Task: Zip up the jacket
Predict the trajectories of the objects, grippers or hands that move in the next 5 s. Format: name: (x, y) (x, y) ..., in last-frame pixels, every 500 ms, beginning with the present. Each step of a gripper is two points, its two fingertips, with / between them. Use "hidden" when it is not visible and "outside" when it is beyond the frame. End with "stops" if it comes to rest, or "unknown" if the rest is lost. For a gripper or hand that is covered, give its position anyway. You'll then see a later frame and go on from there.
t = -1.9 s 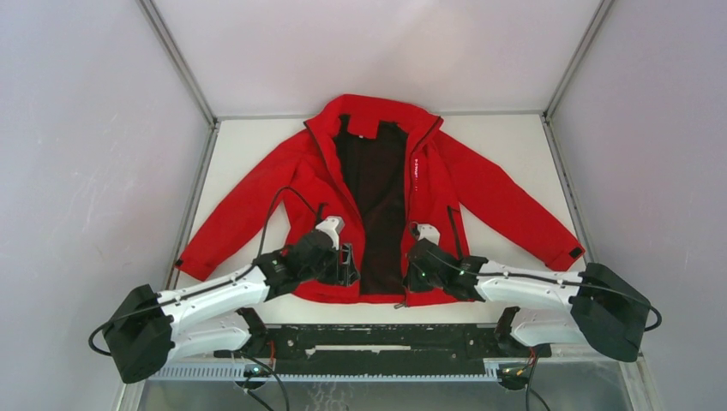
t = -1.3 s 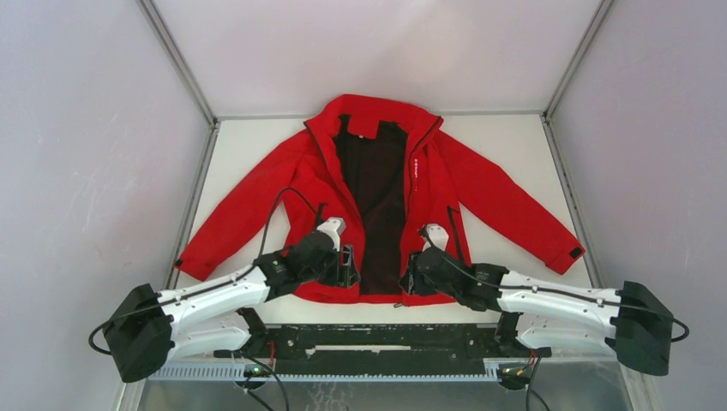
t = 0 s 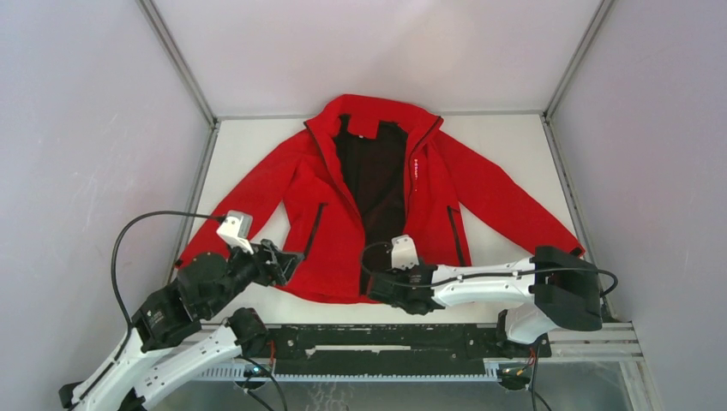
robot's left gripper: (279, 247)/(302, 253) (275, 248)/(299, 254) (274, 247)/(298, 253) (274, 247)/(298, 253) (273, 247)/(297, 253) (272, 247)/(297, 253) (271, 246)/(296, 252) (271, 246)/(296, 252) (316, 253)/(336, 261) (366, 271)/(382, 279) (385, 288)/(400, 293)
robot's right gripper: (400, 291)/(418, 286) (407, 292)/(425, 287) (412, 294)/(431, 290) (412, 295)/(431, 292) (410, 297)/(430, 294) (414, 296)/(430, 294) (421, 294)/(426, 293) (423, 297)/(423, 297) (423, 289)/(423, 289) stops

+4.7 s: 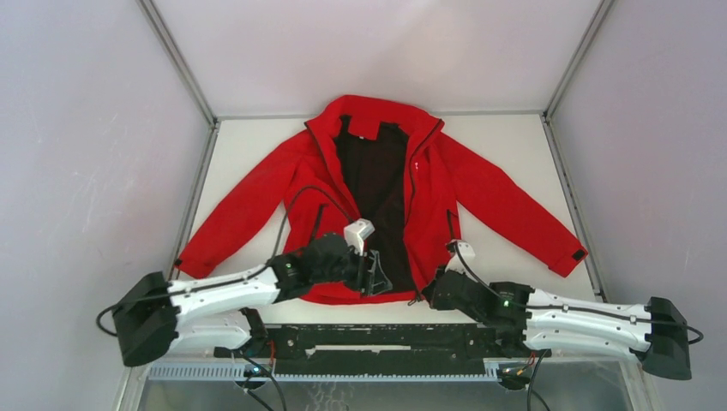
robot's left gripper: (375, 278)/(391, 285) (385, 290)/(400, 295) (393, 286)/(407, 290) (395, 287)/(408, 290) (395, 287)/(407, 290) (373, 292)/(387, 296) (350, 266)/(370, 272) (334, 278)/(356, 282) (338, 282)/(360, 286) (348, 280)/(360, 284) (356, 281)/(356, 281)
robot's right gripper: (425, 291)/(425, 291) (426, 290)/(426, 290) (432, 290)/(432, 290) (440, 286)/(440, 286) (445, 275)/(445, 275) (438, 266)/(438, 266) (420, 268)/(420, 268) stops

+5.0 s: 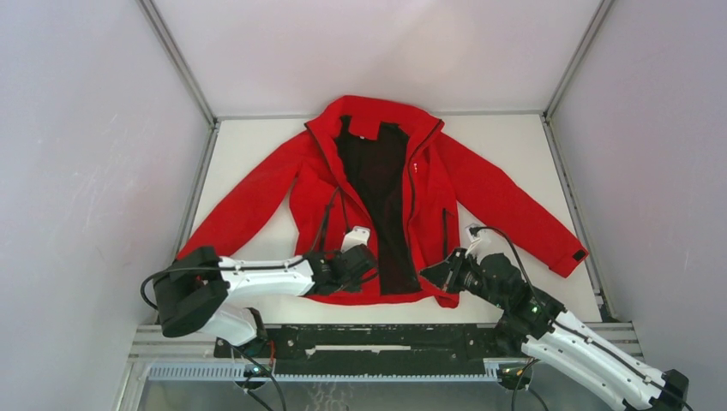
robot's left gripper: (356, 280)/(356, 280) (355, 276)/(373, 281) (367, 270)/(388, 277) (368, 270)/(383, 275) (376, 272)/(377, 272) (376, 269)/(376, 269) (367, 276)/(367, 276) (356, 285)/(356, 285) (356, 290)/(356, 290) (359, 289)/(359, 289) (378, 309)/(378, 309)
robot's right gripper: (421, 271)/(421, 271) (419, 276)/(419, 276) (427, 272)/(427, 272) (428, 273)/(428, 273) (428, 273)/(428, 273) (426, 274)/(426, 274) (399, 284)/(399, 284) (386, 276)/(386, 276) (387, 242)/(387, 242) (388, 224)/(388, 224) (395, 228)/(395, 228)

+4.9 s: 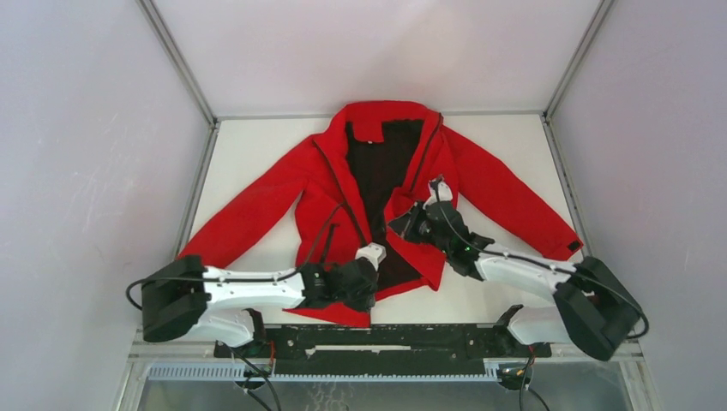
red jacket: (373, 215) (373, 215) (374, 212) (375, 202) (370, 194) (367, 196) (368, 204) stops
robot's left gripper: (373, 303)/(373, 303) (396, 305)/(396, 305) (390, 266)/(390, 266) (372, 241)/(372, 241) (346, 237)/(346, 237) (353, 269)/(353, 269) (372, 290)/(372, 290) (367, 278)/(382, 285) (338, 280)/(361, 285) (336, 294)/(360, 298) (350, 296)/(374, 302)
robot's right gripper: (390, 223)/(390, 223) (411, 238)/(411, 238) (428, 247)/(428, 247) (431, 239)/(431, 239) (430, 212)/(430, 212) (434, 215)/(434, 215) stops

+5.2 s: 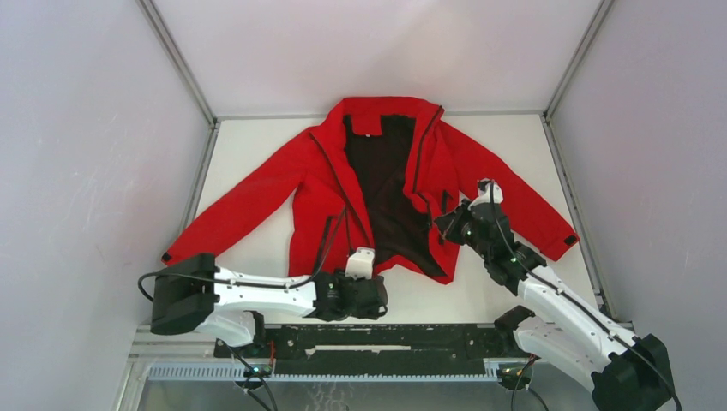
red jacket: (368, 205) (368, 205) (368, 205) (368, 205) (369, 206) (371, 208) (370, 208) (370, 209) (373, 213) (375, 218) (377, 220)
robot's left gripper: (350, 300)/(375, 305) (347, 301)/(371, 305) (347, 301)/(370, 305) (349, 300)/(367, 303) (361, 295)/(366, 296) (374, 298)/(374, 298) (352, 288)/(352, 288) (338, 262)/(338, 262) (348, 246)/(348, 246) (359, 237)/(359, 237) (362, 232)/(362, 232)
robot's right gripper: (438, 219)/(438, 219) (438, 220)/(438, 220) (438, 221)/(438, 221) (438, 221)/(438, 221) (439, 221)/(439, 221) (437, 222)/(437, 222) (420, 239)/(420, 239) (402, 255)/(402, 255) (392, 253)/(392, 253) stops

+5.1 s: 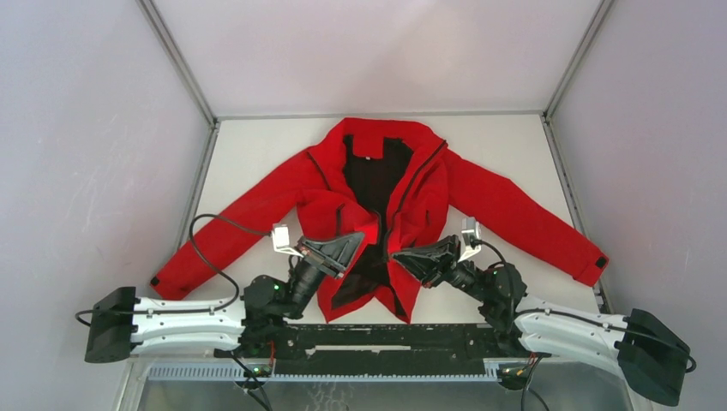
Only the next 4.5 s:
red jacket: (377, 220) (377, 220) (377, 220) (376, 227) (373, 240) (375, 243) (381, 240) (387, 229) (382, 229) (378, 229)
robot's left gripper: (362, 231)/(362, 231) (364, 230)/(364, 230) (365, 232)/(365, 232) (365, 232)/(365, 232) (351, 232)/(351, 232) (352, 234)/(352, 234) (347, 233)/(347, 233) (323, 165)/(323, 165) (348, 222)/(348, 222) (353, 249)/(353, 249)
robot's right gripper: (392, 251)/(392, 251) (392, 247)/(392, 247) (395, 241)/(395, 241) (395, 241)/(395, 241) (446, 256)/(446, 256) (446, 266)/(446, 266) (433, 209)/(433, 209) (484, 112)/(484, 112) (403, 232)/(403, 232) (392, 269)/(392, 269)

